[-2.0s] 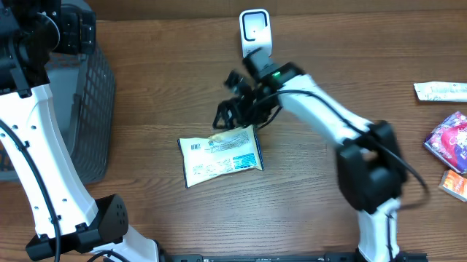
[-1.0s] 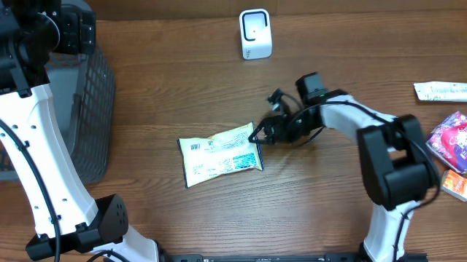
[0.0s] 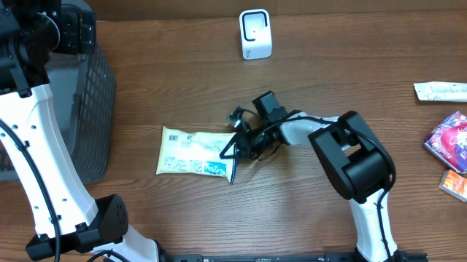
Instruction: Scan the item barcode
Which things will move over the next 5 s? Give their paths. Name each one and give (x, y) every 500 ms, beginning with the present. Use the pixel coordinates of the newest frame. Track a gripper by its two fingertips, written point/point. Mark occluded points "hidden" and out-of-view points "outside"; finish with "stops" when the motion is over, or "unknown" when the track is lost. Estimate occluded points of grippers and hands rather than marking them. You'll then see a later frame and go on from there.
pale yellow snack packet: (197, 154) (223, 133) (239, 130) (245, 131) (246, 133) (247, 135) (243, 137) (232, 144) (226, 148) (225, 147) (218, 149)
robot's right gripper: (222, 157)/(222, 157) (240, 114)/(240, 114) (255, 129)/(255, 129) (266, 141)/(281, 131) (268, 129)/(291, 109) (263, 115)/(280, 96) (255, 128)/(269, 114) (242, 150)/(255, 140) (234, 154)/(248, 145) (228, 142)/(248, 135) (214, 153)/(235, 147)

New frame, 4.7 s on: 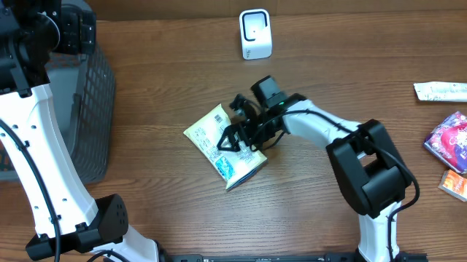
pale yellow snack packet: (225, 147) (215, 150) (210, 152) (221, 144) (241, 122) (239, 135) (234, 144) (220, 144) (208, 143) (232, 136) (257, 130)
robot's left gripper: (33, 15)/(90, 23) (33, 15)/(90, 23) (33, 15)/(90, 23) (33, 15)/(90, 23) (33, 15)/(90, 23) (33, 15)/(90, 23) (33, 15)/(90, 23) (33, 15)/(90, 23) (33, 15)/(90, 23) (33, 15)/(90, 23) outside/(83, 2)
robot's right gripper: (220, 149)/(240, 141) (212, 151)/(233, 147) (220, 158)/(220, 158) (228, 154)/(228, 154) (244, 112)/(244, 112) (240, 126)/(249, 120) (243, 148)/(261, 139) (228, 140)/(255, 145) (223, 159)/(224, 159) (255, 148)/(255, 148) (274, 143)/(274, 143)

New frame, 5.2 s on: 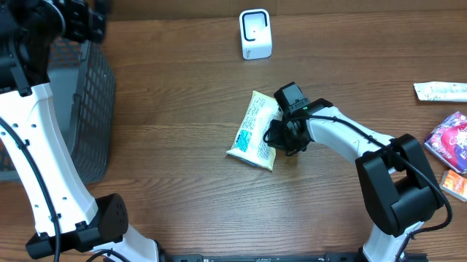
pale yellow snack packet: (258, 131) (272, 135) (273, 135) (272, 135) (271, 134) (270, 134) (269, 133) (270, 130) (273, 125) (274, 121) (272, 116)
robot's left gripper: outside/(110, 5) (207, 67)/(215, 69) (276, 107)/(276, 108) (269, 126)/(269, 126) (267, 127)/(267, 127) (266, 128)/(267, 128) (266, 128)/(266, 128) (264, 128)/(264, 128) (262, 128)/(262, 128) (224, 100)/(250, 105) (191, 78)/(220, 83)
robot's right gripper: (275, 145)/(275, 145) (289, 145)/(289, 145) (291, 142)/(291, 142) (291, 142)/(291, 142) (276, 131)/(300, 143) (266, 151)/(275, 161) (266, 147)/(272, 154) (270, 141)/(273, 145) (270, 138)/(270, 138) (285, 119)/(285, 119) (284, 119)/(284, 119)

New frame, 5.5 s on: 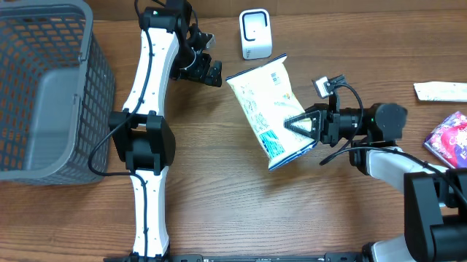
pale yellow snack packet: (271, 112) (301, 67) (295, 43) (281, 28) (282, 20) (283, 21) (293, 24) hidden (406, 117) (402, 120) (398, 122)
robot's left gripper: (189, 78)/(218, 83) (186, 72)/(216, 78) (139, 29)/(180, 37) (119, 15)/(165, 22) (118, 18)/(164, 25) (118, 19)/(164, 26) (118, 23)/(164, 29) (151, 24)/(196, 36) outside outside (15, 125)/(97, 118)
robot's right gripper: (284, 121)/(284, 121) (299, 79)/(299, 79) (309, 54)/(309, 54) (296, 39)/(296, 39) (292, 26)/(292, 26) (288, 27)/(288, 27) (315, 22)/(315, 22) (418, 100)/(419, 100) (434, 61)/outside outside (422, 91)/outside

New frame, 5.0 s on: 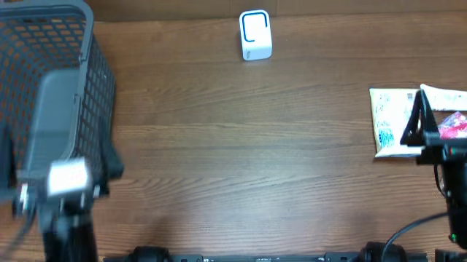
robot's left gripper: (15, 125)/(97, 118) (14, 227)/(100, 196) (28, 220)/(113, 195) (38, 217)/(123, 197) (51, 214)/(134, 199) (55, 213)/(139, 200) (64, 211)/(146, 201) (93, 206)/(169, 207) (156, 189)/(207, 219) (154, 144)/(197, 167) (133, 147)/(174, 148)
robot's right gripper: (422, 91)/outside (412, 106)/outside (383, 210)/(455, 173) (383, 245)/(466, 203) (370, 219)/(436, 182) (347, 150)/(395, 135) (342, 148)/(380, 143) stops

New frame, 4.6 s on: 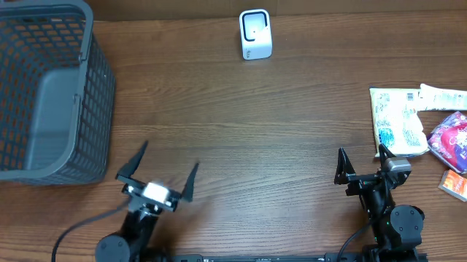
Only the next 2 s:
robot's left gripper: (149, 141)/(193, 158) (133, 150)/(173, 149) (135, 154)/(174, 153) stops

